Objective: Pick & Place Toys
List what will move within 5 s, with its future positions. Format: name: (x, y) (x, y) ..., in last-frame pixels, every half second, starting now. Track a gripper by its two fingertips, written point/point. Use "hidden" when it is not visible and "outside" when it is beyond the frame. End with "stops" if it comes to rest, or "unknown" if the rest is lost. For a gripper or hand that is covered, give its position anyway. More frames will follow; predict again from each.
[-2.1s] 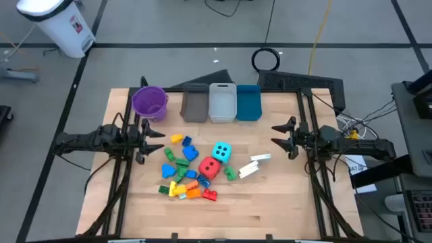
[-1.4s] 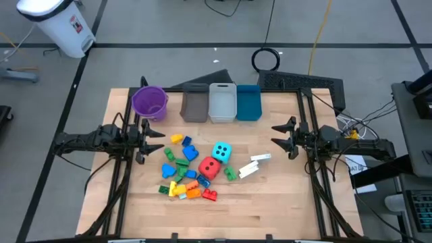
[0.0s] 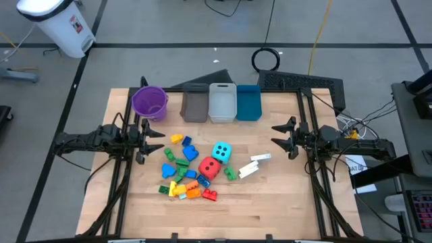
white playing card box: (261, 158) (261, 158) (261, 158) (261, 158) (261, 158) (261, 158) (261, 158) (261, 158) (261, 157) (260, 156) (258, 147)
robot's right gripper: (270, 140)/(271, 131) (270, 140)/(271, 131) (270, 140)/(271, 131) (270, 140)/(271, 131) (271, 139)/(272, 129) (273, 138)/(273, 127) (272, 136)/(273, 124) (262, 162)/(260, 148) (264, 164)/(262, 154) (263, 158)/(262, 153) (258, 153)/(258, 151)

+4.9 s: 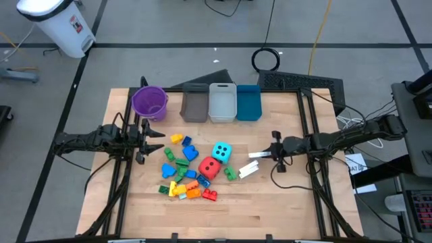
white playing card box: (259, 155) (252, 117) (251, 99) (248, 102) (248, 105) (248, 105) (248, 105) (246, 105) (244, 105) (244, 106) (246, 103)
robot's right gripper: (261, 155)/(261, 154) (256, 119)/(257, 118) (253, 101)/(254, 100) (248, 103)/(251, 101) (247, 103)/(251, 99) (247, 107)/(251, 102) (248, 107)/(250, 104) (246, 102)/(246, 101) (244, 101)/(248, 100) (239, 107)/(242, 104) (250, 101)/(252, 100)

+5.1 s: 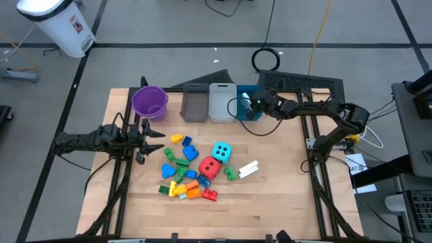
white playing card box: (248, 167) (248, 167) (248, 167) (248, 167) (248, 167) (248, 165) (248, 163) (248, 163) (245, 164) (247, 150) (248, 147)
robot's right gripper: (250, 101)/(252, 99) (254, 103)/(254, 103) (243, 122)/(244, 120) (252, 161)/(250, 152) (254, 166)/(251, 156) (251, 164)/(249, 155) (253, 161)/(252, 153) (252, 173)/(249, 163) (252, 169)/(251, 162) (249, 151)/(250, 142) (247, 154)/(248, 140)

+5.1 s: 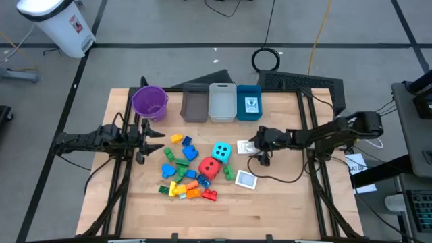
white playing card box: (248, 147) (245, 144) (246, 149) (247, 149) (247, 147) (248, 123) (250, 103) (249, 107) stops
robot's right gripper: (248, 155)/(248, 141) (247, 153)/(247, 141) (248, 156)/(248, 143) (248, 156)/(247, 144) (248, 152)/(248, 141) (247, 128)/(252, 118) (248, 108)/(256, 103) (246, 108)/(256, 101) (243, 110)/(252, 101) (237, 164)/(237, 149) (242, 193)/(240, 177)

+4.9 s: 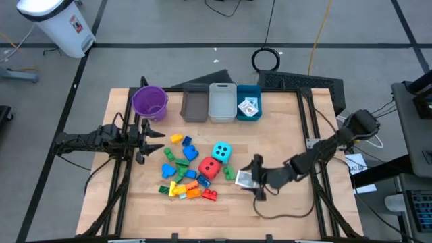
blue-backed playing card box: (246, 180) (246, 180) (246, 179) (244, 178) (243, 161) (242, 124) (247, 105) stops
robot's right gripper: (241, 188)/(240, 172) (244, 188)/(245, 173) (244, 187)/(245, 173) (245, 185)/(244, 173) (239, 173)/(238, 160) (236, 130)/(241, 120) (244, 106)/(252, 99) (242, 104)/(251, 96) (241, 111)/(249, 101) (252, 127)/(258, 115) (270, 134)/(275, 121)

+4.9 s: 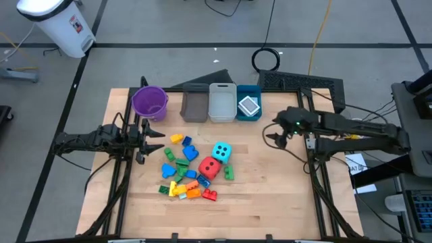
robot's right gripper: (267, 134)/(272, 121) (274, 133)/(278, 119) (283, 124)/(289, 112) (271, 129)/(276, 116) (269, 130)/(273, 117) (269, 140)/(270, 125) (270, 152)/(268, 137) (267, 150)/(267, 135) (267, 152)/(267, 137) (267, 150)/(267, 135) (270, 145)/(269, 131)

